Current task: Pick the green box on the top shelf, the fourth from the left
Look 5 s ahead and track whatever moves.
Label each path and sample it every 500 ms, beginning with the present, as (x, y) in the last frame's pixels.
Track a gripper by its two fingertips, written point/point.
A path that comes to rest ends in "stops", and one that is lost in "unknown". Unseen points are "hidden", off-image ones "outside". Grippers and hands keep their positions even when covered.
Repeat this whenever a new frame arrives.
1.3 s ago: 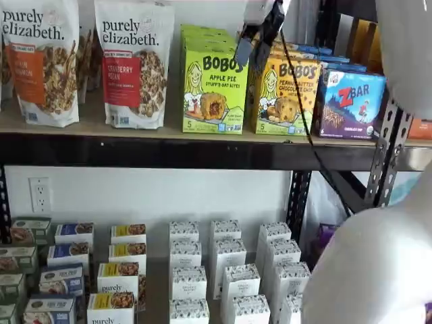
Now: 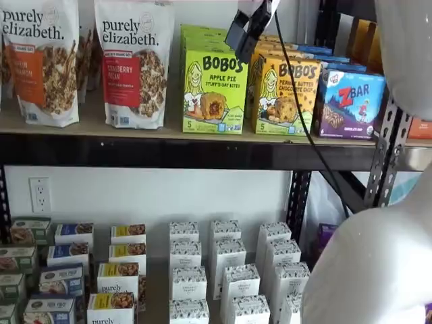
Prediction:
robot gripper: (242, 61)/(229, 45) (237, 57)/(226, 39) (233, 56)/(224, 36) (232, 59)/(224, 39) (234, 63)/(225, 45) (235, 69)/(227, 49) (235, 75)/(227, 54) (235, 79)/(227, 58) (234, 82)/(228, 61) (234, 82)/(229, 62) (233, 81)/(229, 64)

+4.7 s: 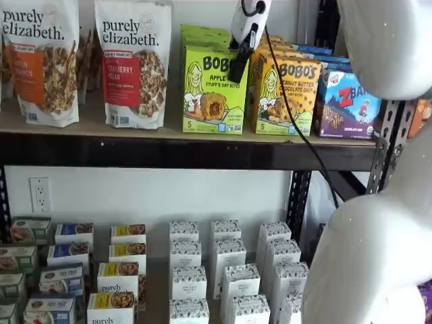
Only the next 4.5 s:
green Bobo's apple pie box: (215, 90) (215, 89) (214, 88) (218, 89) (223, 89) (228, 90) (234, 98) (240, 109) (247, 116) (254, 126)
robot gripper: (234, 82)/(229, 63) (233, 81)/(230, 65) (232, 80)/(230, 67) (236, 79)/(234, 67) (242, 77)/(239, 66) (248, 78)/(245, 67) (254, 85)/(250, 74) (261, 97)/(257, 84) (269, 104)/(265, 92) (275, 114)/(271, 101)

